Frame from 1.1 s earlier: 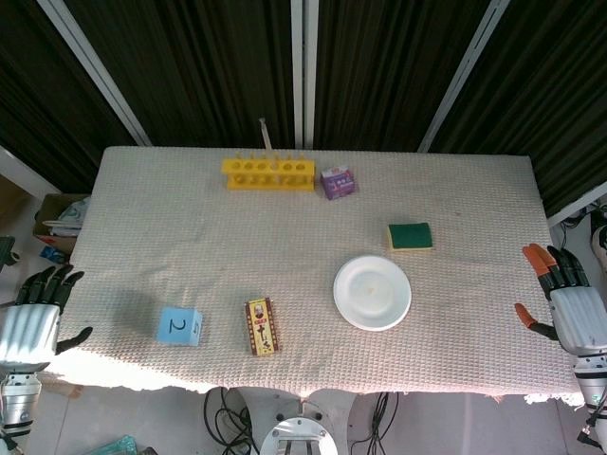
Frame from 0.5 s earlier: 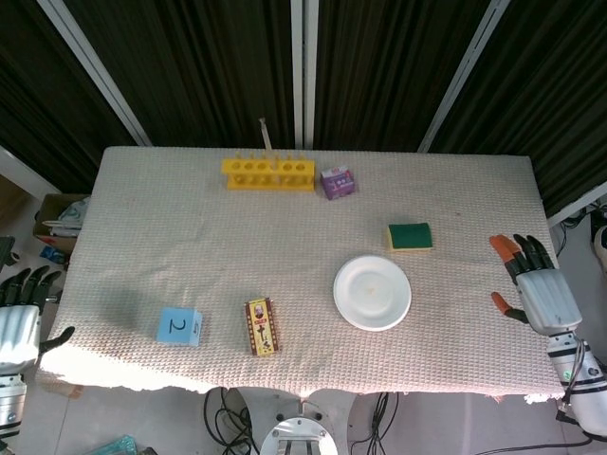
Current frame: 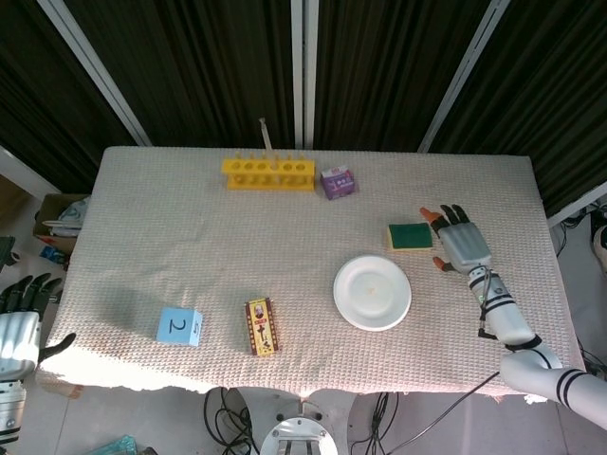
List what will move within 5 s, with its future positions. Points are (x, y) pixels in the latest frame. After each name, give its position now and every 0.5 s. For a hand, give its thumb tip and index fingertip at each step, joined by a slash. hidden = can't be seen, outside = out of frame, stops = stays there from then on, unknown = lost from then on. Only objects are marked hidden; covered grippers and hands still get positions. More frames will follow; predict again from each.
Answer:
green and yellow sponge: (410, 237) (409, 239) (406, 241) (385, 267) (380, 285) (379, 292) (373, 293) (370, 296) (362, 298) (365, 271) (387, 238)
right robot hand: (434, 258)/(421, 209) (422, 251)/(409, 215) (419, 248)/(408, 222) (396, 270)/(380, 249) (387, 287)/(371, 267) (386, 296)/(370, 279) (381, 298)/(366, 281) (377, 300)/(360, 282) (368, 301)/(350, 283) (375, 275)/(361, 255) (400, 243)/(386, 213)

